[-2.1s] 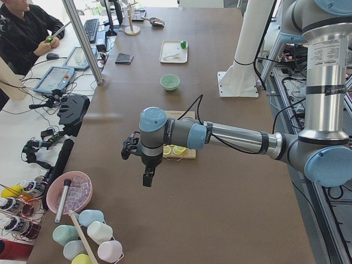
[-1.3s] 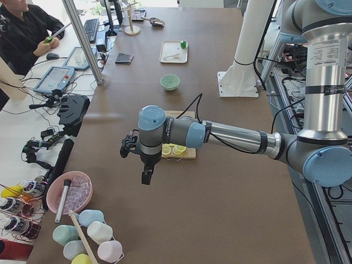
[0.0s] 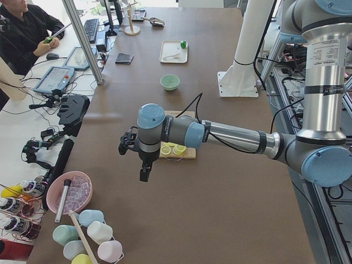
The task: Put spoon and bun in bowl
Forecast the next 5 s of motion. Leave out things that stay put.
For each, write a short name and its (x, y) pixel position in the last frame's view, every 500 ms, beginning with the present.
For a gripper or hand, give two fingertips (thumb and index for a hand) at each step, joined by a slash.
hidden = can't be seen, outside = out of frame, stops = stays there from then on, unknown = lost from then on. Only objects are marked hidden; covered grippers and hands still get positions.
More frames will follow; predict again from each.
robot's left gripper: (145, 180)/(151, 162) (134, 158)/(142, 142) (128, 137)/(137, 123) (129, 137)/(137, 124) (129, 137)/(138, 124) (131, 137)/(140, 124) (131, 137)/(140, 124) (132, 137)/(140, 124) (132, 137)/(140, 125) (134, 133)/(141, 120) (148, 123)/(154, 111)
robot's right gripper: (177, 3)/outside (173, 3)/outside (169, 15)/(166, 10) (165, 30)/(164, 26) (165, 44)/(164, 38) (167, 53)/(165, 47) (169, 57)/(167, 52) (170, 59)/(168, 54) (169, 58)/(169, 57) (165, 54)/(165, 53) (161, 53)/(162, 52)

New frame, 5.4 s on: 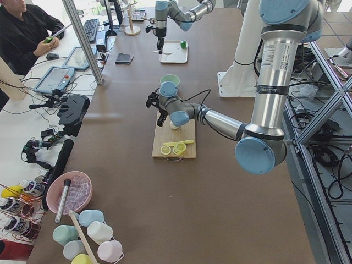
white spoon: (163, 53) (164, 55) (165, 57) (165, 59) hidden hidden hidden (164, 82) (164, 82) hidden hidden
white bun: (175, 124) (176, 120) (178, 117) (179, 112) (174, 105) (170, 97) hidden hidden (174, 82) hidden hidden
green-handled reacher stick: (59, 32) (59, 32) (59, 32) (59, 32) (59, 32) (59, 32) (61, 34) (63, 36) (62, 39) stops
hand on the left: (48, 41)/(52, 45) (48, 41)/(52, 45) (48, 41)/(52, 45) (48, 41)/(52, 45) (48, 41)/(51, 45) (47, 41)/(51, 45) (49, 42)/(53, 45) (51, 44)/(54, 46) (49, 44)/(52, 46) (49, 46)/(53, 49) (52, 50)/(56, 53)
hand on the right: (52, 38)/(51, 44) (52, 38)/(51, 44) (52, 38)/(51, 44) (52, 38)/(51, 44) (52, 38)/(51, 44) (52, 38)/(51, 45) (53, 38)/(54, 40) (56, 35)/(60, 35) (66, 28)/(70, 26) (75, 23)/(80, 21) (83, 21)/(89, 19)
robot's left gripper: (161, 125)/(167, 113) (170, 126)/(176, 115) (172, 127)/(176, 119) (173, 114)/(174, 112) (168, 99)/(169, 98) (166, 96)/(167, 95) (165, 93)/(166, 91) (169, 77)/(169, 75) (167, 71)/(167, 70) (164, 76)/(166, 72) (158, 83)/(162, 72)
robot's right gripper: (160, 54)/(160, 53) (160, 57)/(161, 56) (160, 58)/(161, 58) (161, 61)/(162, 60) (160, 69)/(160, 68) (159, 74)/(159, 74) (157, 74)/(159, 73) (152, 59)/(156, 56) (156, 49)/(158, 44) (156, 44)/(158, 40) (157, 37)/(158, 33)

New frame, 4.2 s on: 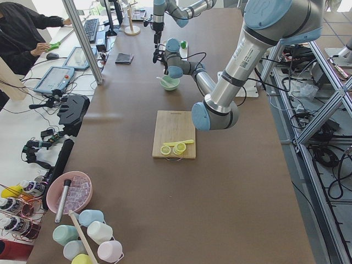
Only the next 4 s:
hand on the left: (48, 44)/(51, 47) (50, 48)/(54, 51) (53, 52)/(57, 55) stops
hand on the right: (71, 24)/(75, 22) (79, 22)/(84, 20) (87, 20)/(93, 19) stops
robot's left gripper: (166, 74)/(166, 72) (162, 79)/(165, 69) (150, 93)/(155, 82) (130, 127)/(140, 117) (127, 170)/(137, 156) (141, 184)/(148, 167) (158, 186)/(161, 167) (152, 184)/(156, 165) (143, 184)/(147, 165)
robot's right gripper: (156, 47)/(158, 42) (156, 42)/(158, 37) (159, 32)/(159, 27) (162, 24)/(163, 19) (165, 12)/(164, 8) (170, 5)/(169, 1) (172, 6)/(171, 1) stops

